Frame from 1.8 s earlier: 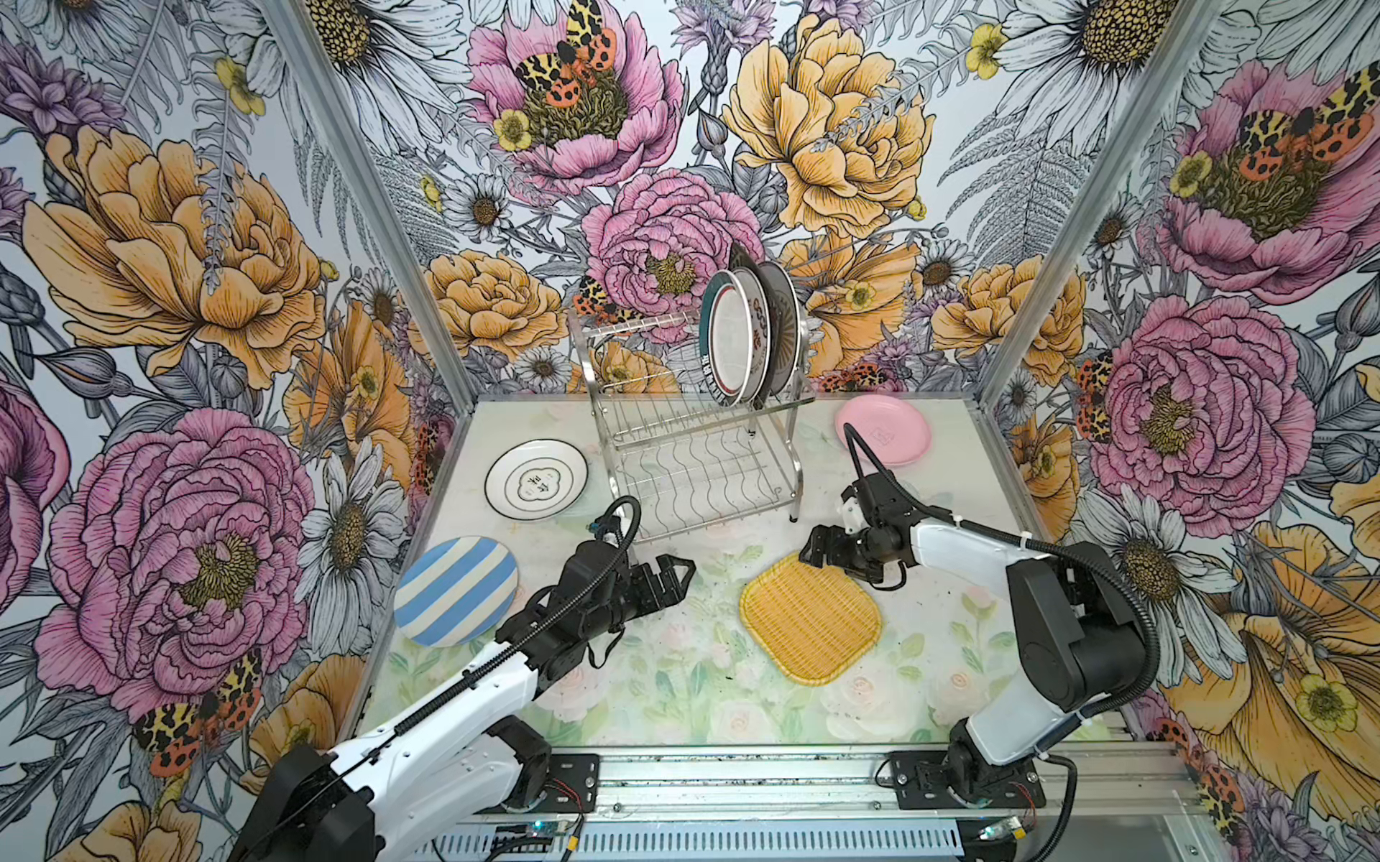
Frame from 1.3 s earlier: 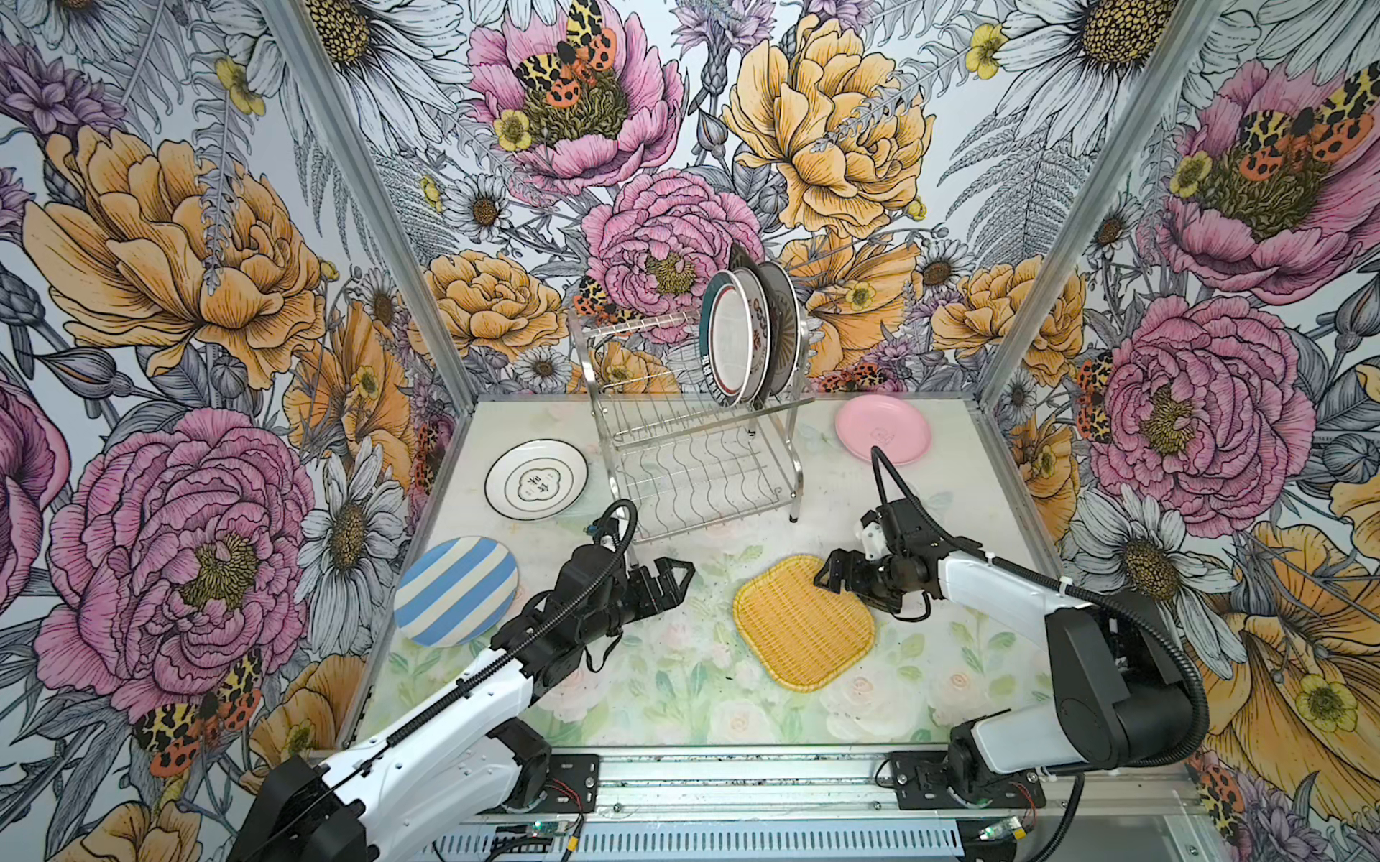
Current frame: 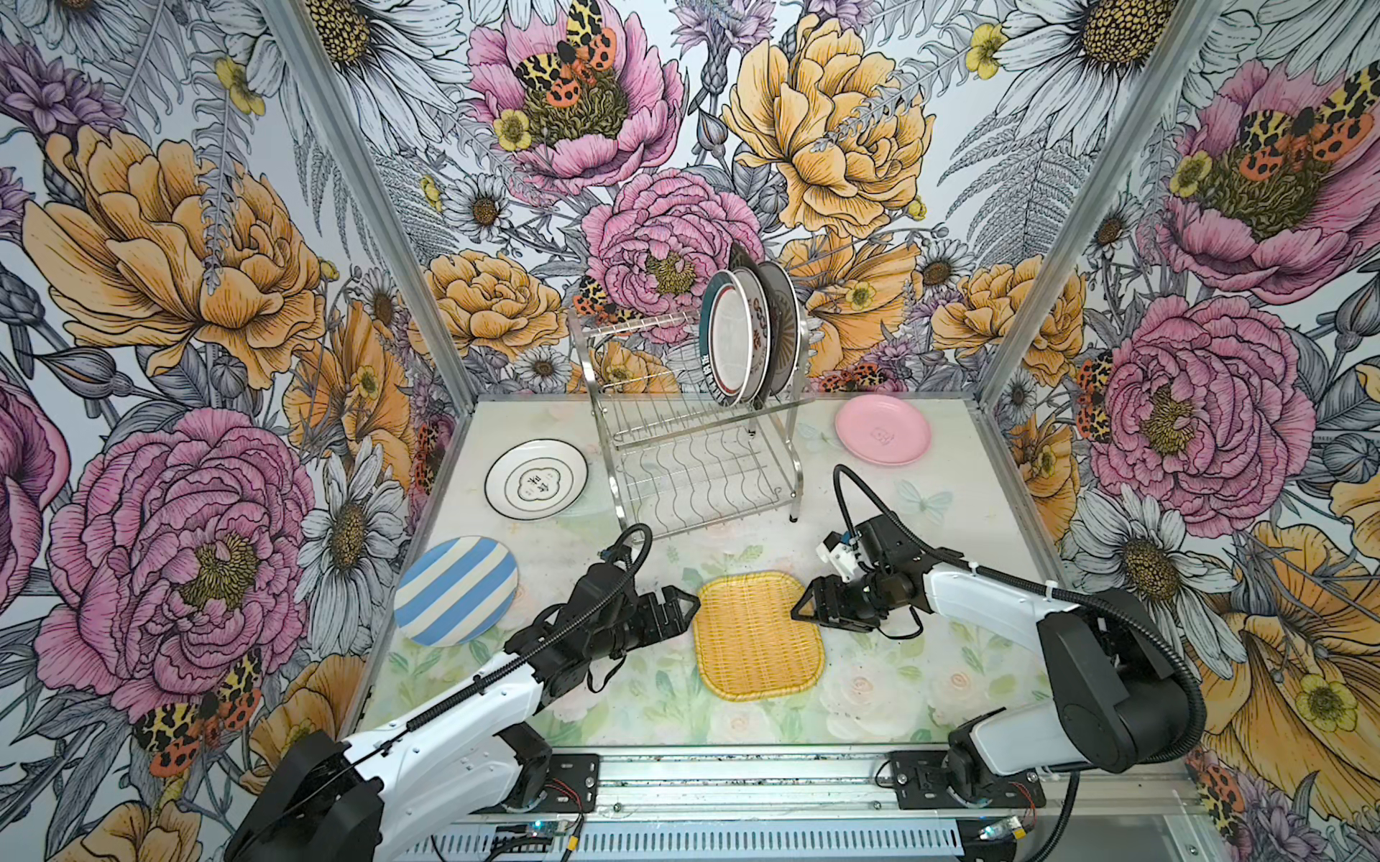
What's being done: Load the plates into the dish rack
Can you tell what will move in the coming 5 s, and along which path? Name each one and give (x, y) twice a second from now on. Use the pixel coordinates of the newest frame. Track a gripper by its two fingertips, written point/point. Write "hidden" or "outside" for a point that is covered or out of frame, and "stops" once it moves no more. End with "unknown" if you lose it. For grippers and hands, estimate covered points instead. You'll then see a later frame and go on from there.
yellow woven square plate: (757, 636) (748, 638) (739, 640) (741, 631) (744, 621) (742, 607) (738, 587) (735, 578) stops
left gripper: (699, 601)/(688, 623) (698, 603)/(686, 626) (697, 605)/(684, 629) (694, 603)/(681, 627) (692, 600)/(679, 624) (691, 595)/(678, 619) (692, 587)/(680, 607) (697, 576)/(686, 589) (699, 571)/(690, 581) stops
right gripper: (791, 610)/(798, 618) (784, 613)/(791, 621) (778, 616)/(784, 624) (779, 609)/(786, 616) (783, 600)/(789, 606) (783, 585)/(788, 592) (782, 565)/(786, 572) (781, 557)/(785, 562) (781, 557)/(785, 562) (775, 557)/(779, 562) (764, 555)/(768, 560)

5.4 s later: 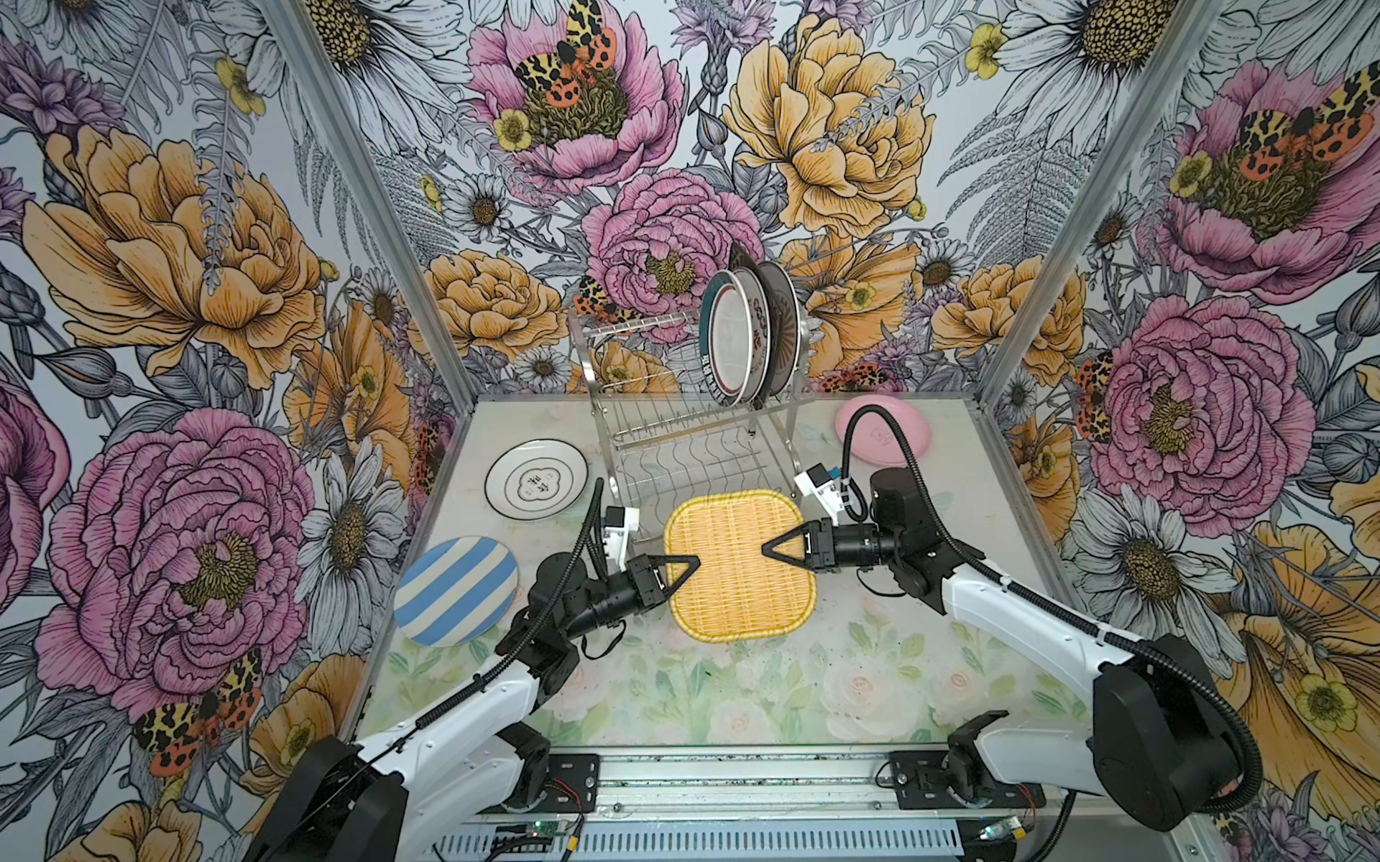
yellow woven square plate: (740, 567) (746, 558) (757, 544) (756, 482) (726, 398) (697, 327) (689, 299) (695, 299) (696, 305) (696, 312) (696, 319)
left gripper: (701, 560)/(694, 569) (690, 557)/(678, 575) (664, 556)/(649, 586) (658, 554)/(643, 588) stops
right gripper: (761, 547)/(765, 554) (768, 540)/(772, 547) (780, 527)/(784, 533) (783, 470)/(787, 477) (750, 400)/(749, 406) (714, 348)/(709, 352) (700, 332)/(694, 334) (703, 331)/(696, 334) (703, 336)/(696, 338) stops

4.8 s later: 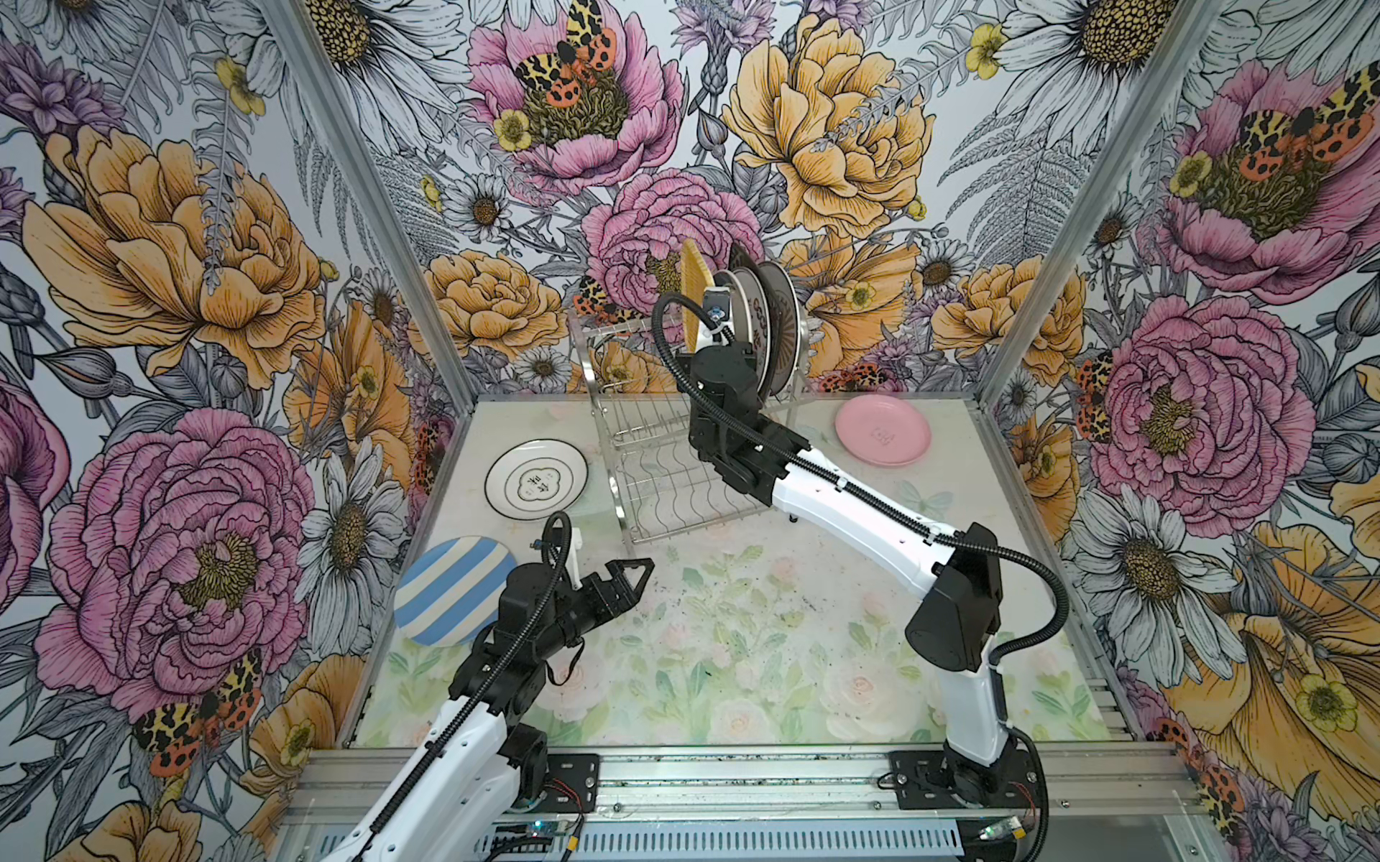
right gripper: (703, 345)/(696, 347) (703, 349)/(696, 351) (707, 353)/(692, 356) (726, 353)/(694, 358) (744, 355)/(710, 359) (772, 388)/(737, 394) (826, 431)/(800, 429) (875, 450)/(858, 459) (886, 442)/(875, 464) (879, 431)/(870, 454) (880, 427)/(871, 450)

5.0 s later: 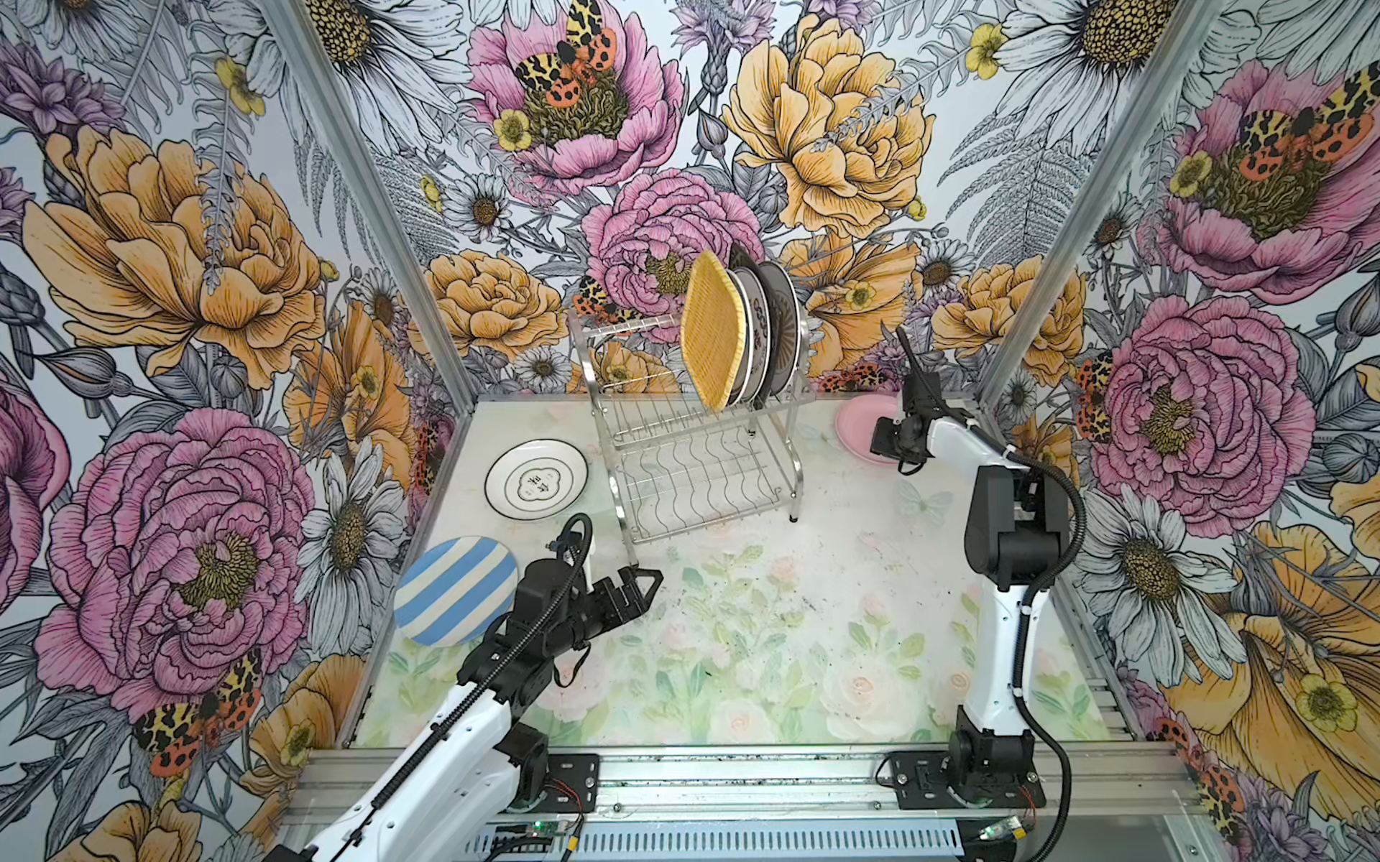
pink round plate: (882, 429) (882, 429) (882, 431) (884, 436) (881, 456) (876, 488) (871, 519) stops
right gripper: (880, 427)/(871, 450) (878, 430)/(871, 454) (877, 434)/(871, 457) (876, 439)/(869, 463) (873, 462)/(867, 486) (869, 495)/(865, 521) (865, 528)/(862, 556) (893, 520)/(889, 548) (929, 506)/(920, 534) (925, 502)/(916, 528) (917, 513)/(913, 523)

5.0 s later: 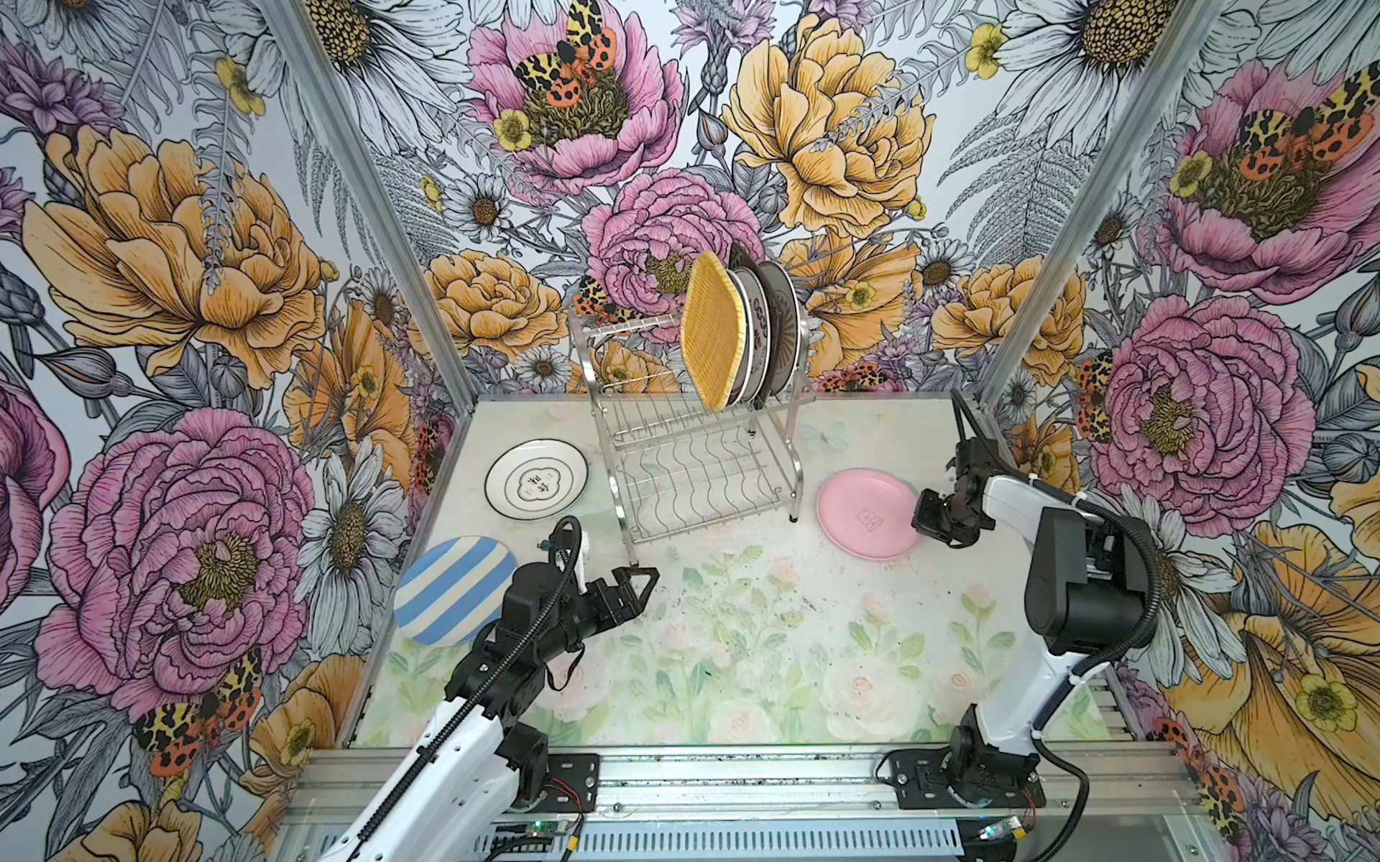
pink round plate: (869, 515) (879, 501) (839, 510) (770, 551) (737, 564) (734, 561) (733, 557) (731, 554) (739, 542) (737, 476) (723, 401)
left gripper: (658, 569)/(643, 606) (668, 577)/(651, 612) (689, 574)/(667, 608) (706, 559)/(682, 590) (709, 550)/(686, 578) (704, 546)/(690, 562) (700, 542)/(692, 551) (699, 539)/(690, 550) (688, 541)/(672, 564) (668, 538)/(650, 570) (653, 537)/(635, 574)
right gripper: (916, 513)/(912, 524) (931, 511)/(926, 520) (897, 515)/(895, 525) (826, 535)/(828, 546) (793, 541)/(796, 549) (775, 536)/(778, 543) (763, 534)/(767, 540) (761, 539)/(765, 545) (771, 527)/(776, 533) (774, 467)/(778, 475) (758, 406)/(758, 413)

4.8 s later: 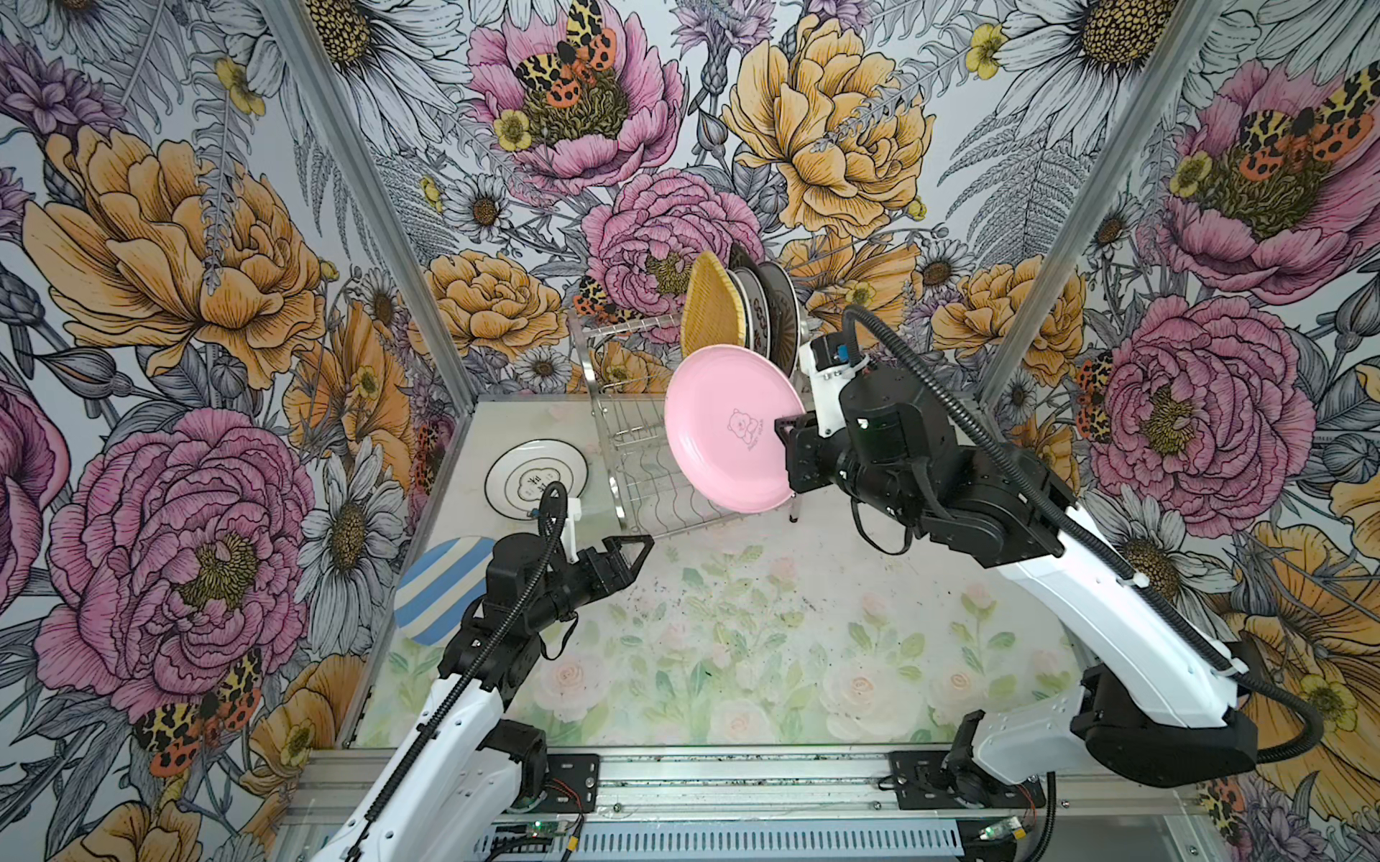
pink round plate: (735, 429) (699, 344) (668, 321) (667, 310) (667, 319) (666, 325) (666, 330) (666, 328) (666, 332) (668, 337) (675, 341)
right gripper: (776, 425)/(778, 433) (721, 369)/(717, 374) (680, 353)/(674, 355) (676, 344)/(670, 347) (674, 350)/(667, 352) (672, 356)/(665, 358) (671, 360)/(664, 362) (673, 356)/(666, 358) (673, 359)/(665, 361) (676, 362)/(665, 365) (692, 363)/(671, 368)

